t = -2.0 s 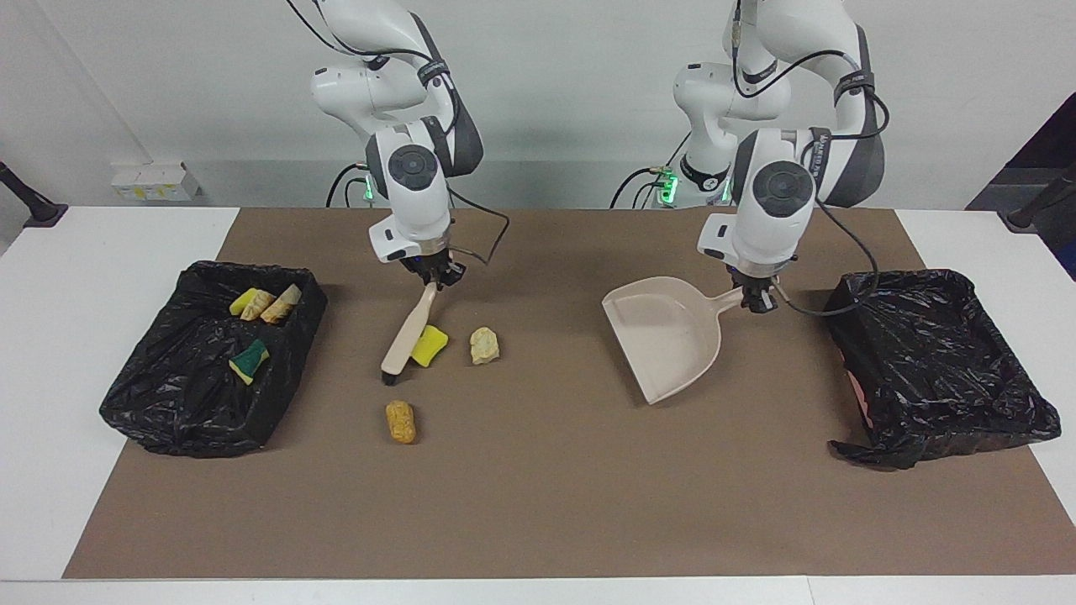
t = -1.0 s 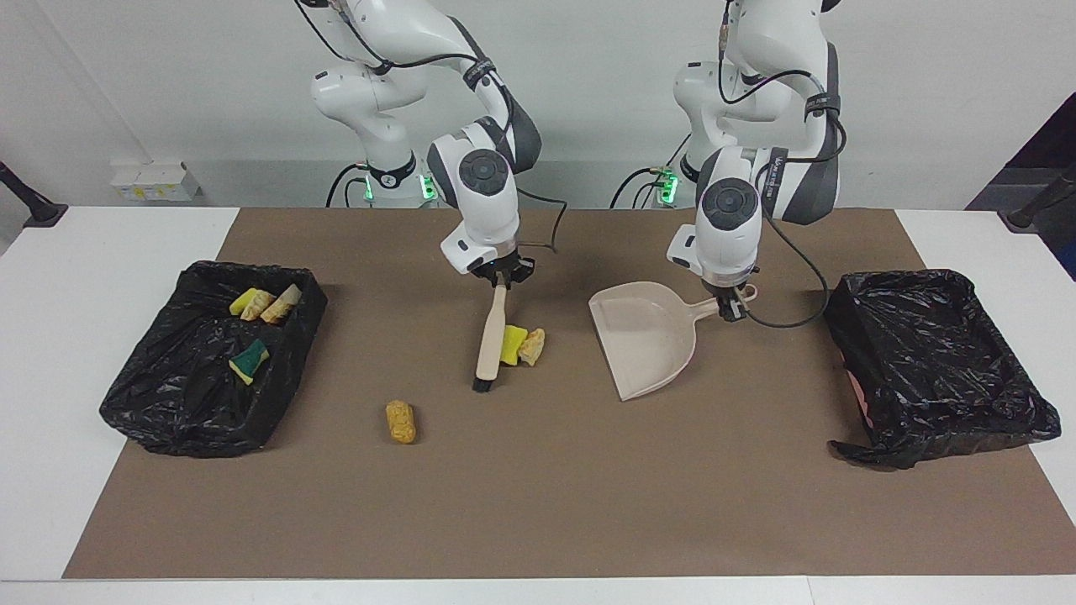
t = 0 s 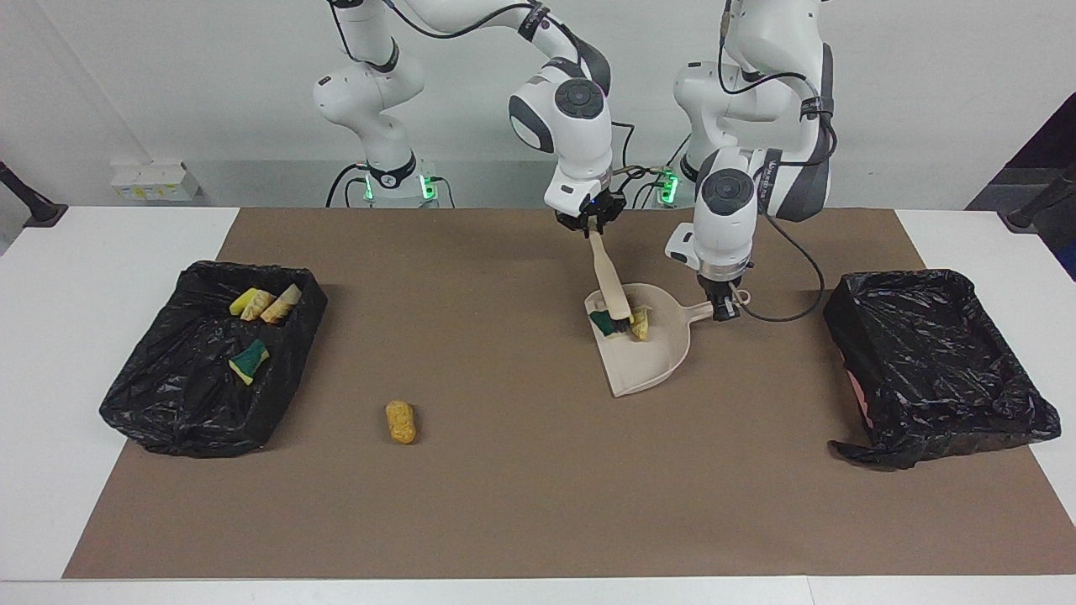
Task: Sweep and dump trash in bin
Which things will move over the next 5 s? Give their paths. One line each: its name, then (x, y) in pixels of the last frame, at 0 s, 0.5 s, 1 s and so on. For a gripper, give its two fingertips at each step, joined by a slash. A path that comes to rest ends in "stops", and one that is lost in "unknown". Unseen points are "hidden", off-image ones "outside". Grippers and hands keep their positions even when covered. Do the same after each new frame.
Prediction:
beige hand brush: (609, 279) (610, 287) (593, 303) (495, 359) (394, 399) (379, 408) (467, 391) (580, 342) (617, 311) (603, 291) (594, 265)
beige dustpan: (646, 336) (644, 336) (644, 336) (644, 337) (644, 338) (643, 339) (642, 339) (642, 339) (643, 339) (657, 339) (700, 333)
yellow and green sponge: (604, 321) (590, 329) (588, 329) (589, 330) (590, 332) (590, 333) (590, 334) (603, 329) (637, 315) (631, 320) (669, 313)
pale bread piece: (639, 324) hidden (627, 323) (628, 323) (628, 325) (627, 326) (627, 326) (630, 326) (661, 315) (661, 320) (702, 315)
golden brown nugget: (400, 420) (400, 420) (400, 420) (400, 420) (400, 420) (424, 415) (491, 399) (607, 358) (653, 350) (662, 354) (708, 351)
robot's left gripper: (713, 306)/(719, 318) (711, 307)/(717, 319) (712, 307)/(717, 319) (712, 307)/(718, 319) (711, 306)/(717, 319) (709, 304)/(716, 316) (708, 304)/(715, 316) (708, 304)/(715, 315) (708, 304)/(716, 315) (722, 309)/(728, 321) (773, 309)/(780, 322)
robot's right gripper: (587, 235)/(599, 233) (589, 242)/(601, 238) (575, 256)/(587, 253) (478, 315)/(491, 313) (379, 343)/(393, 343) (355, 353)/(369, 352) (453, 340)/(465, 337) (559, 295)/(570, 292) (597, 269)/(608, 266) (576, 250)/(589, 247) (579, 217)/(591, 215)

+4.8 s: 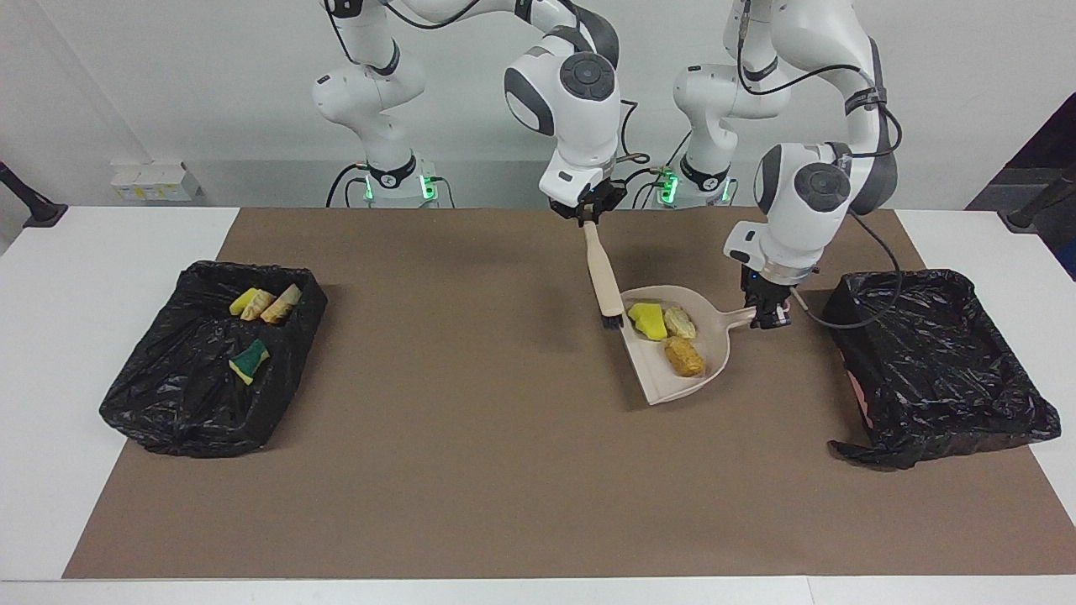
beige hand brush: (602, 272) (580, 251) (585, 225) (575, 225) stops
beige dustpan: (678, 339) (743, 322) (811, 302) (903, 291) (972, 308) (1009, 336) (1027, 318) (1041, 295) (1040, 288) (972, 298) (896, 343)
yellow and green sponge: (647, 319) (709, 300) (776, 280) (866, 270) (931, 288) (953, 320) (925, 337) (901, 339) (898, 339) (898, 339) hidden
pale bread piece: (679, 321) (745, 303) (812, 285) (903, 274) (972, 289) (997, 320) (936, 374) (920, 382) (920, 382) (920, 382) hidden
golden brown nugget: (684, 356) (751, 340) (818, 322) (912, 310) (978, 326) (970, 376) (932, 410) stops
robot's left gripper: (746, 313)/(753, 326) (821, 295)/(830, 309) (894, 282)/(902, 297) (999, 259)/(1007, 275) outside outside outside outside outside outside (976, 274)/(992, 288)
robot's right gripper: (581, 225)/(593, 223) (571, 208)/(583, 208) (579, 187)/(590, 187) (566, 190)/(576, 191) (563, 192)/(573, 193) (554, 196)/(573, 197) (553, 201)/(589, 204) (497, 179)/(542, 182) (411, 166)/(462, 170) (341, 177)/(394, 185) (306, 189)/(361, 199)

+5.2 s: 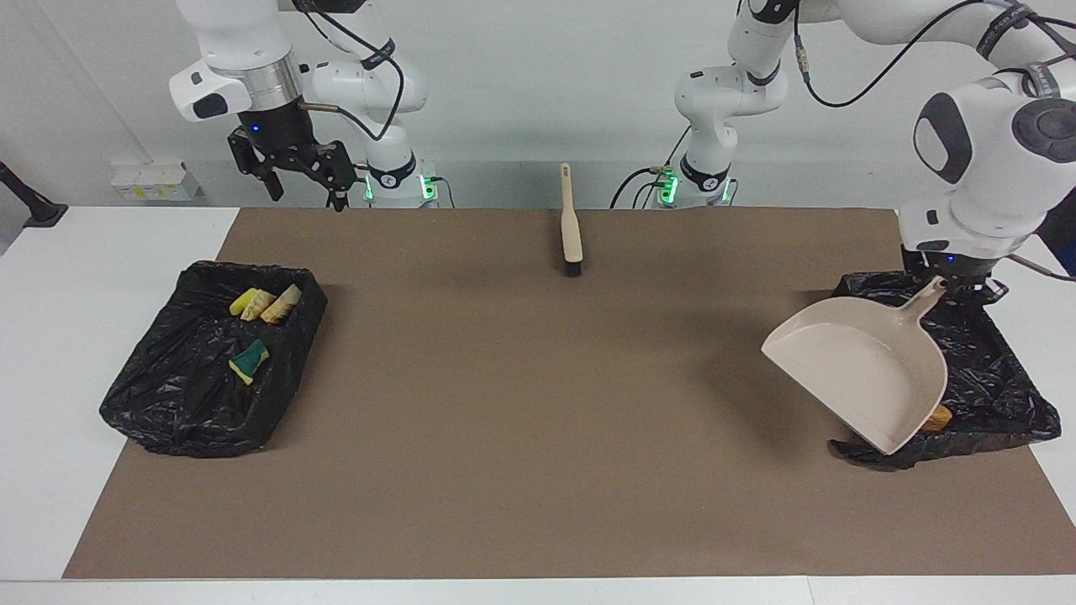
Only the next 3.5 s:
beige dustpan: (863, 366) (749, 413) (629, 411) (602, 404) stops
robot's left gripper: (920, 291)/(938, 303) (770, 333)/(786, 340) (650, 331)/(665, 337) (605, 334)/(634, 337) (693, 338)/(742, 334) (798, 290)/(853, 294) (808, 233)/(865, 239) (808, 231)/(866, 237)
robot's right gripper: (280, 198)/(338, 208) (259, 212)/(319, 223) stops

